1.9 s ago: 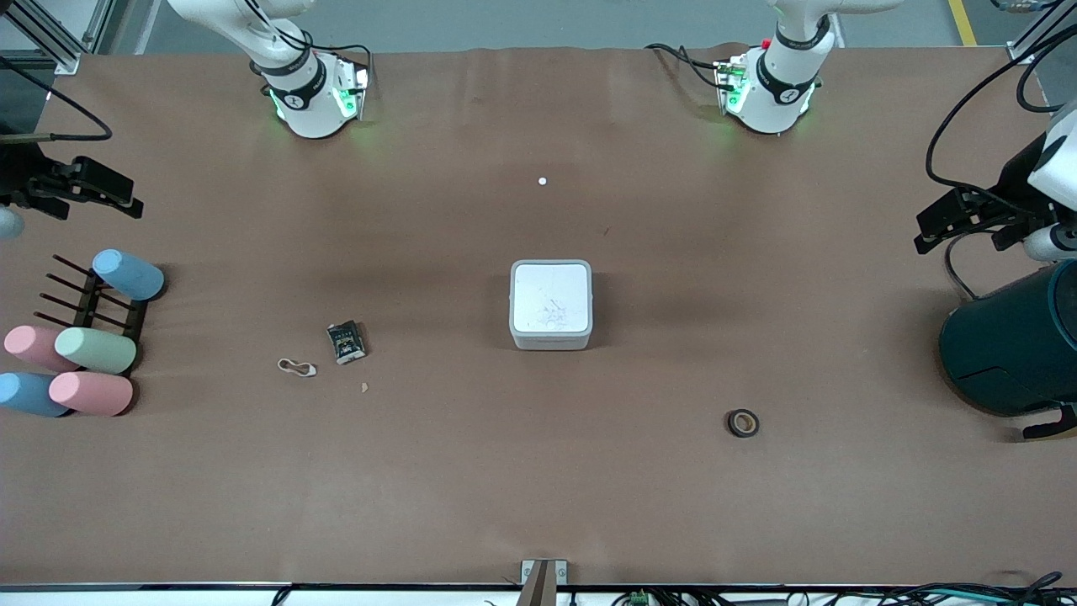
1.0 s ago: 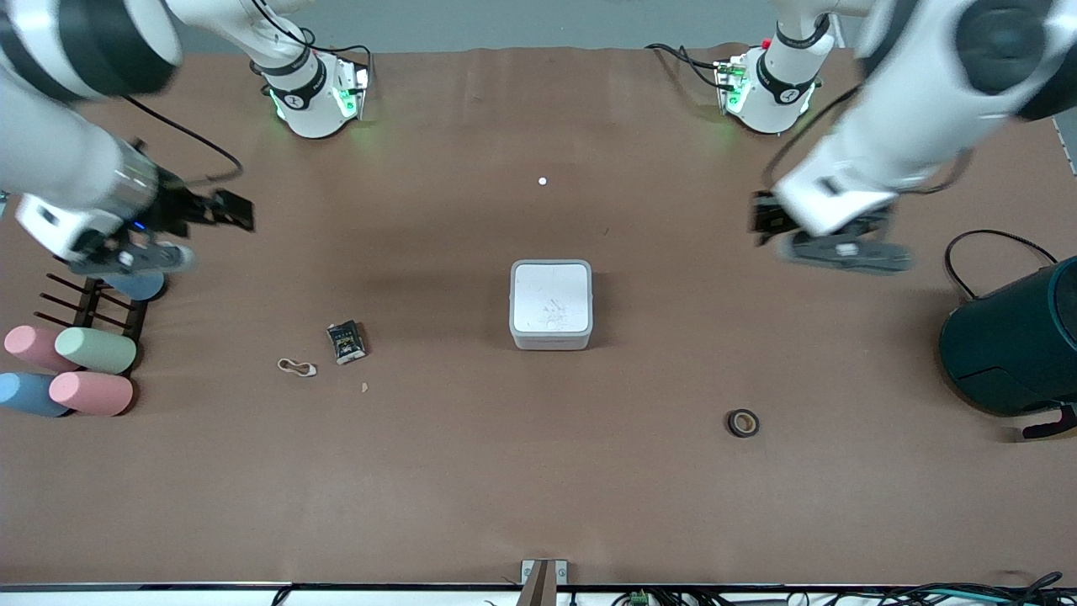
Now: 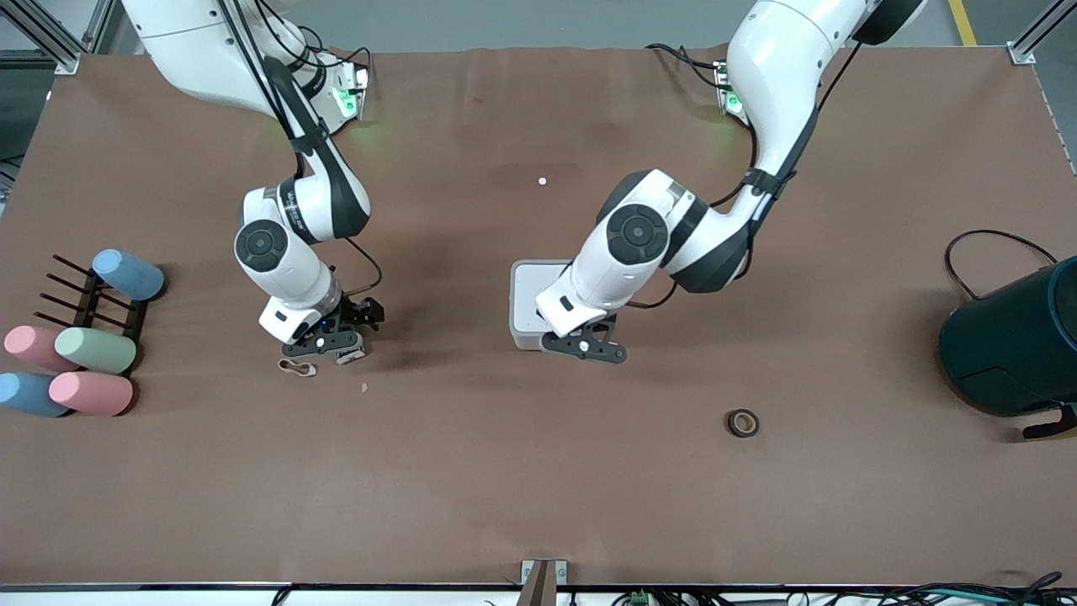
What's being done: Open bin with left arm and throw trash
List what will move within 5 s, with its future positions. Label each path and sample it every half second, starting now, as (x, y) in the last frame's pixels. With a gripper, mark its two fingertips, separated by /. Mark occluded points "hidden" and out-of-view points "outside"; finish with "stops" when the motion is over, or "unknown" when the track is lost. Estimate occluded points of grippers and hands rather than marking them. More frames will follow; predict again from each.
small dark packet: (347, 342) (347, 342) (347, 342) (347, 342) (355, 348) (410, 339) (510, 309) (538, 302) stops
robot's left gripper: (562, 330)/(562, 330) (549, 326)/(550, 327) (546, 326)/(546, 326) (545, 326)/(546, 326) (580, 320)/(581, 320) (689, 377)/(715, 378) (739, 393)/(791, 396) (744, 415)/(794, 418) (725, 421)/(772, 426) stops
robot's right gripper: (329, 336)/(373, 328) (322, 346)/(367, 338) (317, 350)/(361, 342) (327, 348)/(368, 340) (345, 350)/(362, 349) (401, 350)/(416, 353) (499, 324)/(514, 325) (530, 306)/(545, 306) (531, 304)/(546, 304) (514, 305)/(559, 306) (438, 317)/(489, 327)

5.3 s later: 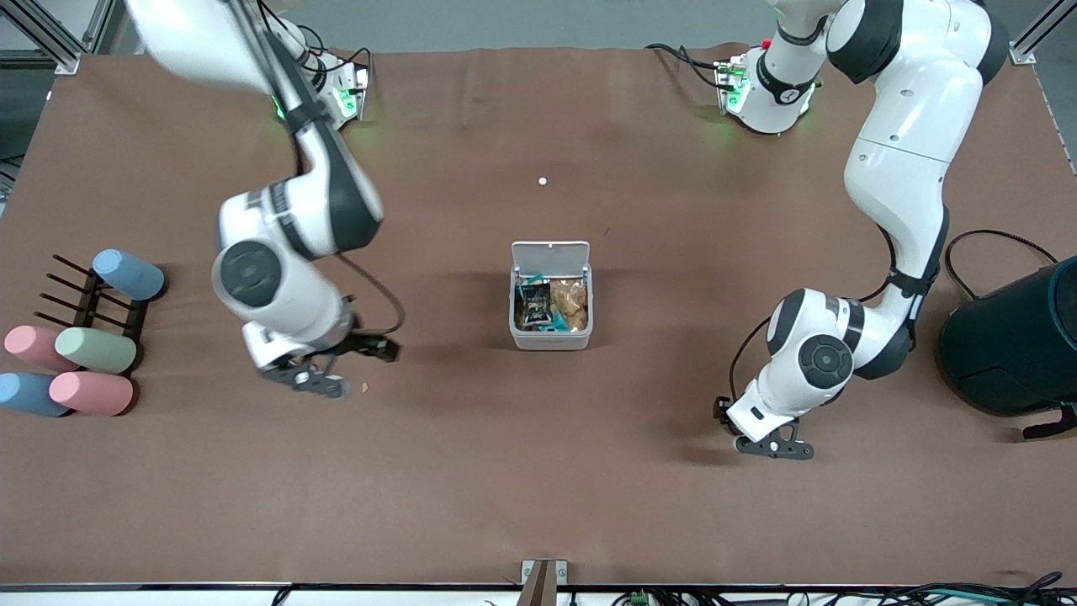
black tape roll: (742, 423) hidden hidden hidden hidden (565, 316) stops
beige rubber band: hidden hidden (298, 367) (298, 367) (298, 367) (298, 367) (301, 373) (340, 372) (421, 352) (501, 333) (525, 308)
robot's left gripper: (724, 420)/(757, 424) (712, 417)/(738, 420) (592, 333)/(618, 330) (562, 304)/(586, 300) (561, 307)/(593, 301) (610, 339)/(659, 327) (751, 340)/(810, 332) (882, 263)/(954, 261) (927, 244)/(1001, 243) (947, 234)/(1024, 232) (940, 236)/(1016, 234)
robot's right gripper: (340, 343)/(389, 356) (296, 351)/(337, 366) (276, 345)/(310, 367) (290, 344)/(306, 380) (296, 348)/(301, 387) (294, 353)/(297, 386) (297, 366)/(299, 388) (309, 382)/(310, 385) (383, 395)/(383, 398) (514, 336)/(516, 339) (526, 293)/(528, 295)

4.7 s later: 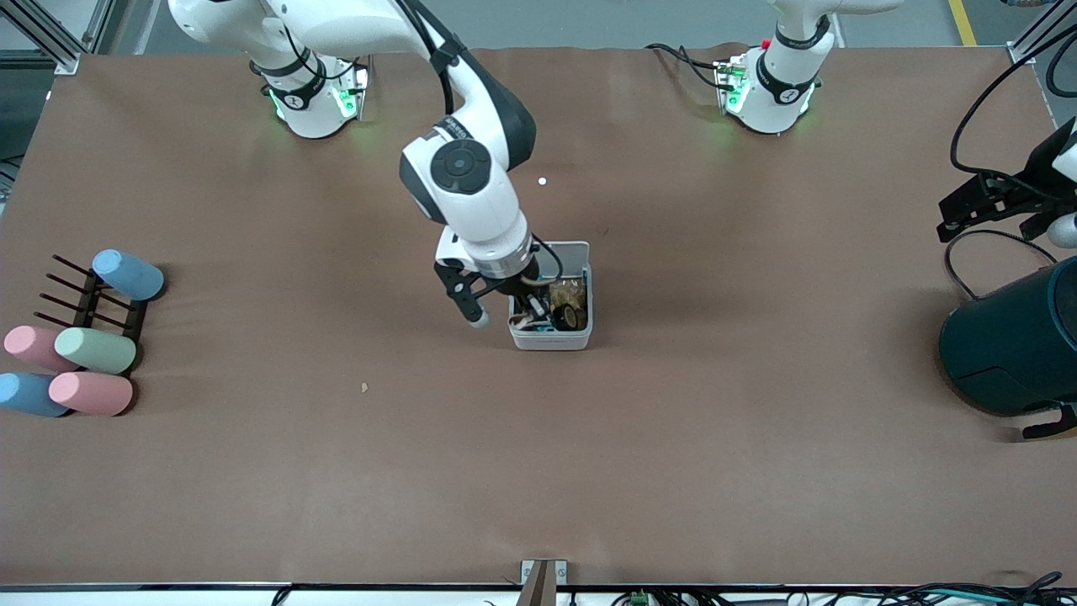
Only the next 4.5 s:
beige rubber band: (525, 320) (526, 302) stops
robot's right gripper: (533, 312)/(535, 315) (528, 290)/(530, 292) (541, 286)/(544, 288) (537, 290)/(543, 296) (531, 285)/(550, 301) (507, 282)/(527, 301) (367, 252)/(391, 273) (184, 205)/(221, 216) (74, 186)/(125, 186) (72, 196)/(140, 191)

